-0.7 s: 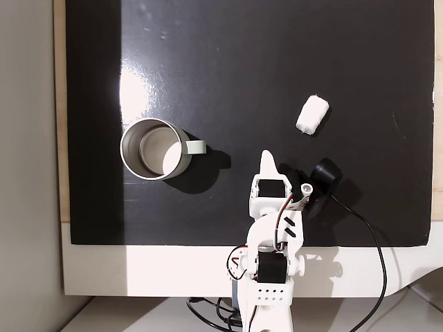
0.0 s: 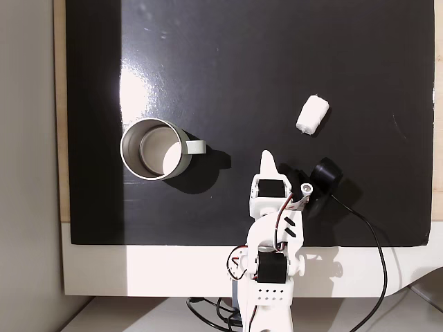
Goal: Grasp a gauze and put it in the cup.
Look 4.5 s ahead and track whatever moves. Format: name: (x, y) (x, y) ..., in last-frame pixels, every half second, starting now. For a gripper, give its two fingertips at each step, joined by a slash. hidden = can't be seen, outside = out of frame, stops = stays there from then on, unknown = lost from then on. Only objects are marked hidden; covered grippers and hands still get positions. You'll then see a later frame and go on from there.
gripper: (270, 152)/(270, 152) (282, 166)/(282, 166) (324, 149)/(313, 130) (338, 134)/(309, 107) (338, 129)/(311, 105) (318, 125)/(292, 106) (314, 125)/(309, 121) (320, 113)/(315, 109) (245, 111)/(240, 107) (161, 155)/(155, 152)

